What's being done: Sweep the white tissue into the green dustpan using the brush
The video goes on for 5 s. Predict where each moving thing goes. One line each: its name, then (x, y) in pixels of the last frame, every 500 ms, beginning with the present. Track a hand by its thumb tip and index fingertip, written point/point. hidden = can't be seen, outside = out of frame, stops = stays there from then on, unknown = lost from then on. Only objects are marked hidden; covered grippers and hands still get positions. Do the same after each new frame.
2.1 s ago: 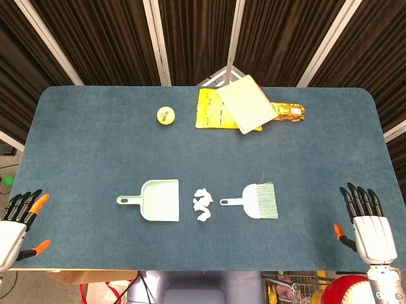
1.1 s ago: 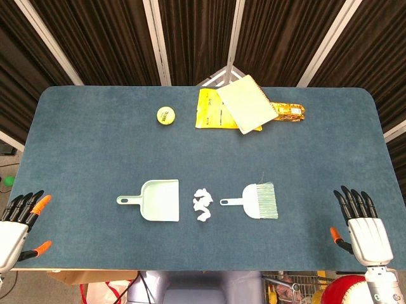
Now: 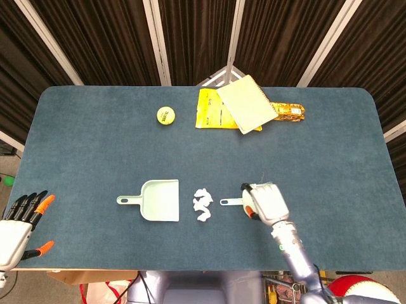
pale green hand brush: (254, 201) (254, 201) (254, 201) (255, 201) (257, 203) (254, 197) (253, 193) (255, 193) (255, 195) stops
left robot hand: (53, 242)/(54, 196) (53, 242)/(54, 196) (53, 242)/(54, 196) (54, 242)/(54, 196) (53, 242)/(54, 196) (55, 240)/(57, 194) (77, 226)/(82, 186) (105, 211)/(115, 179) (116, 213)/(125, 183) (117, 211)/(124, 183) (123, 209)/(128, 190)
right robot hand: (247, 207)/(243, 186) (236, 210)/(232, 191) (234, 212)/(230, 193) (239, 210)/(237, 194) (243, 210)/(242, 196) (242, 203)/(241, 190) (243, 197)/(242, 185) (245, 197)/(244, 184) (245, 198)/(245, 186) stops

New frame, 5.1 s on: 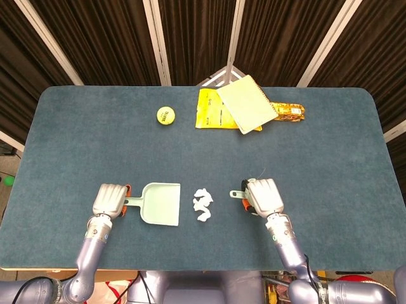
pale green dustpan: (155, 203) (164, 203) (171, 205) (175, 207) (183, 210) stops
pale green hand brush: (252, 196) (250, 198) (241, 204) (224, 210) (203, 215) (205, 199) (221, 202) (210, 216) (192, 222) (184, 213) (190, 196)
crumpled white tissue: (202, 204) (202, 204) (203, 204) (203, 207) (196, 215) (187, 215) (185, 212) (185, 212) (182, 215) (177, 215) (176, 214)
left robot hand: (124, 208)/(129, 192) (134, 206)/(138, 190) (141, 207)/(145, 191) (145, 210)/(150, 193) (154, 212)/(158, 196) (152, 212)/(156, 196) (150, 209)/(153, 194) (150, 210)/(153, 194) (152, 211)/(155, 196) (153, 211)/(155, 196) (151, 211)/(154, 192)
right robot hand: (244, 200)/(244, 187) (242, 204)/(241, 190) (234, 211)/(232, 196) (216, 216)/(213, 201) (197, 222)/(193, 206) (199, 205)/(197, 191) (214, 207)/(212, 191) (204, 219)/(202, 204) (186, 225)/(184, 210) (179, 217)/(177, 202) (186, 204)/(185, 189)

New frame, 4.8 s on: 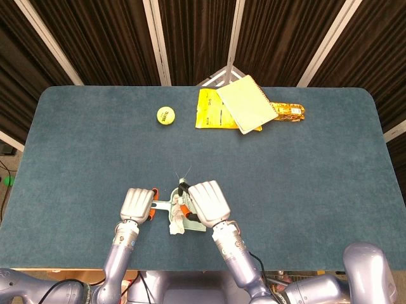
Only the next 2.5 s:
pale green hand brush: (186, 199) (196, 192) (212, 183) (245, 169) (260, 159) (239, 165)
left robot hand: (153, 211)/(155, 196) (148, 212)/(153, 185) (139, 209)/(144, 176) (124, 204)/(128, 170) (108, 202)/(110, 165) (101, 203)/(101, 160)
right robot hand: (182, 206)/(180, 192) (193, 201)/(191, 186) (209, 192)/(208, 177) (238, 179)/(238, 166) (267, 171)/(265, 151) (275, 174)/(270, 141)

